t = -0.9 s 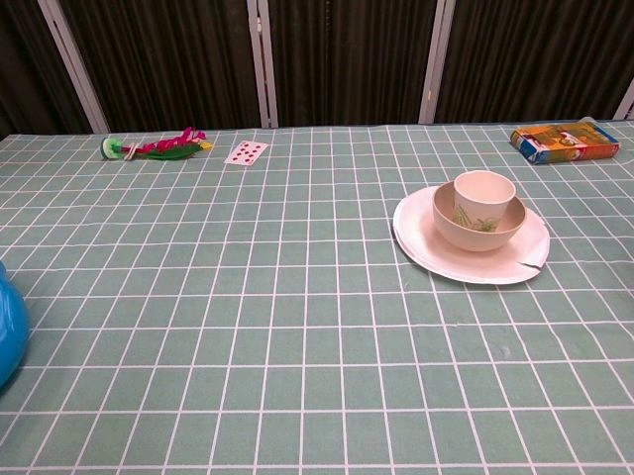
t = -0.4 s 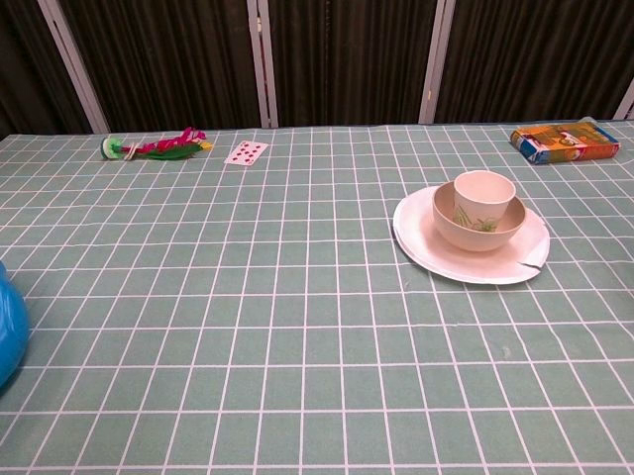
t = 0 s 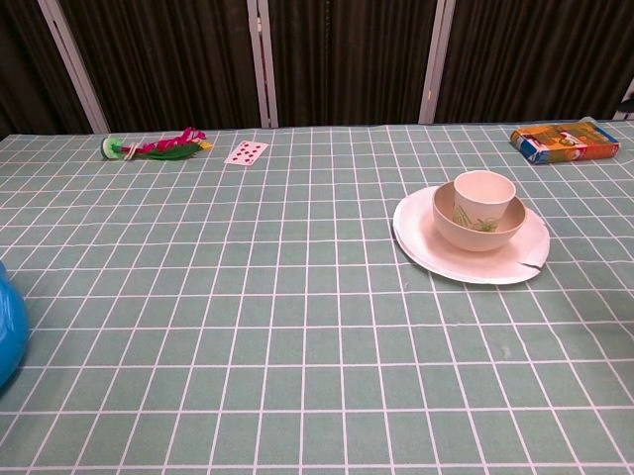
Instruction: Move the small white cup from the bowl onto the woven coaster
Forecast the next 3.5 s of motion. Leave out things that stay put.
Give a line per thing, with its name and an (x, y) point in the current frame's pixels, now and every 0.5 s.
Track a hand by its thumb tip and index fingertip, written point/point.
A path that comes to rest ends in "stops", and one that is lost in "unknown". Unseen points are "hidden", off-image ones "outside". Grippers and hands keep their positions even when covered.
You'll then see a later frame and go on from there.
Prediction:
small white cup with green leaf print: (481, 203) (481, 203) (481, 203) (491, 202) (495, 161) (612, 175) (620, 221) (625, 240)
silver and black robot hand: outside (525, 203)/(514, 171) (512, 209)/(504, 184) (504, 217)/(505, 203) (513, 171)/(514, 154) outside outside (632, 226)/(625, 177)

